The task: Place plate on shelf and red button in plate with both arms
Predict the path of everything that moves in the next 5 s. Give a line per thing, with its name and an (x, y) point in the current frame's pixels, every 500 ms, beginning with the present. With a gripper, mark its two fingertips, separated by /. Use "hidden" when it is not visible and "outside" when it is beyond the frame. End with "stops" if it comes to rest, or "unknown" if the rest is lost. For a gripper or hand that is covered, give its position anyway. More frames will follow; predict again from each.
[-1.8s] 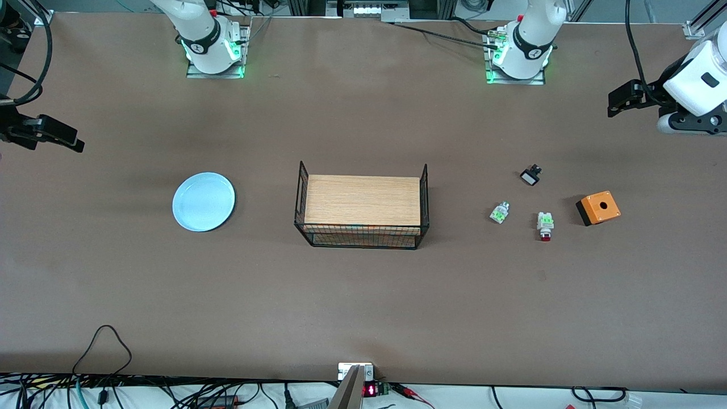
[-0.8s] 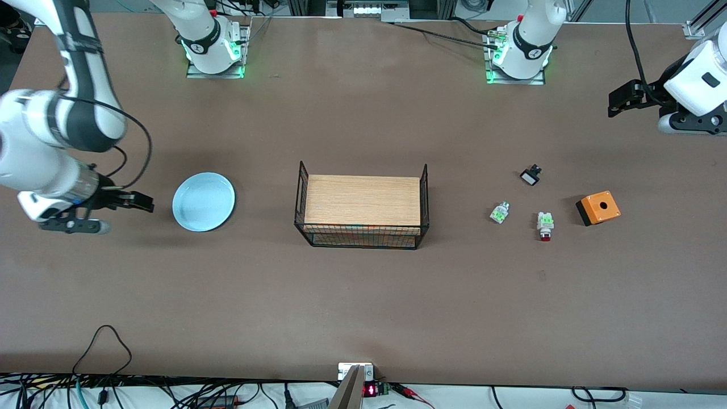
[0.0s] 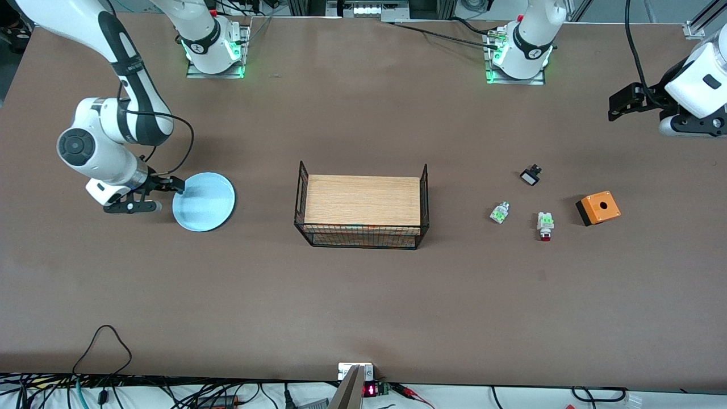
light blue plate: (203, 202) (203, 202) (202, 198) (200, 194) (194, 190) (190, 182) (234, 172) (301, 168) (341, 175) (356, 183) (360, 189)
robot's left gripper: (611, 117)/(659, 119) (610, 118)/(657, 120) (607, 117)/(653, 119) (603, 115)/(649, 117) (598, 105)/(644, 109) (596, 103)/(642, 106) (604, 100)/(650, 102) (604, 100)/(650, 102) (604, 99)/(650, 101) (605, 99)/(650, 101) (604, 91)/(651, 93)
robot's right gripper: (147, 192)/(178, 191) (158, 190)/(185, 189) (166, 191)/(178, 191) (170, 192)/(173, 192) (157, 190)/(158, 190) (149, 175)/(150, 175) (201, 150)/(202, 151) (278, 132)/(279, 132) (316, 151)/(317, 151) (333, 152)/(334, 153) (336, 162)/(336, 163)

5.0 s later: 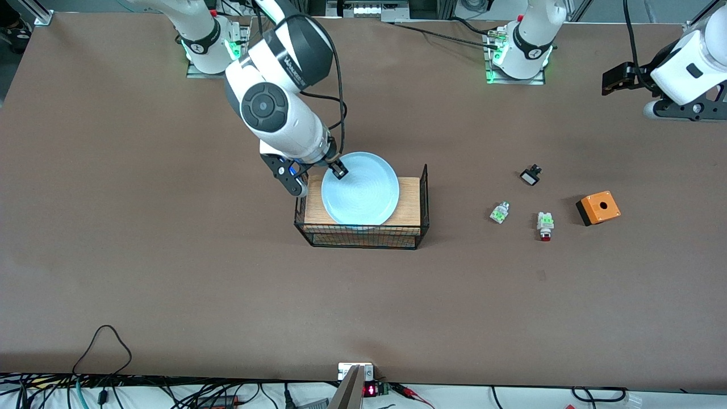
robot's left gripper: (605, 91)/(651, 93) (606, 90)/(652, 91) (613, 112)/(659, 112) (584, 188)/(621, 188) (558, 214)/(592, 217) (545, 223)/(577, 226) (539, 223)/(571, 226) (529, 227)/(553, 230) (538, 224)/(551, 225) (527, 214)/(543, 216) (420, 176)/(437, 178)
robot's right gripper: (336, 163)/(336, 164) (332, 172)/(335, 175) (297, 186)/(313, 210) (221, 168)/(258, 186) (107, 191)/(153, 202) (43, 195)/(91, 203) (41, 185)/(84, 189) (39, 173)/(81, 177) (46, 153)/(88, 156) (52, 143)/(94, 145) (55, 144)/(98, 145)

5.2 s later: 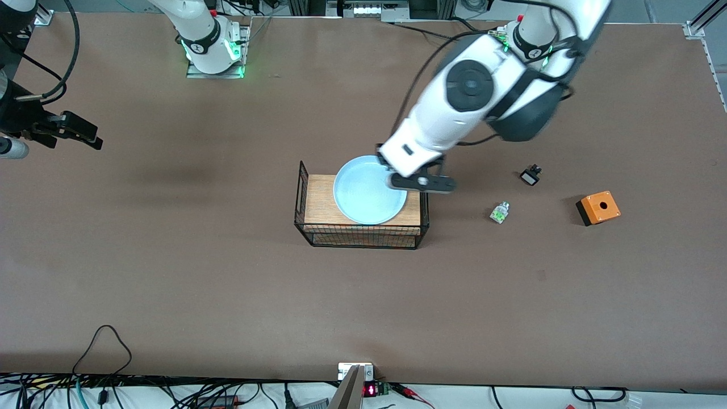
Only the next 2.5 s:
robot's left gripper: (388, 167)/(404, 168) (364, 185)/(379, 186) (362, 193)/(384, 194) (367, 191)/(403, 191) (442, 180)/(484, 173) (522, 166)/(570, 164)

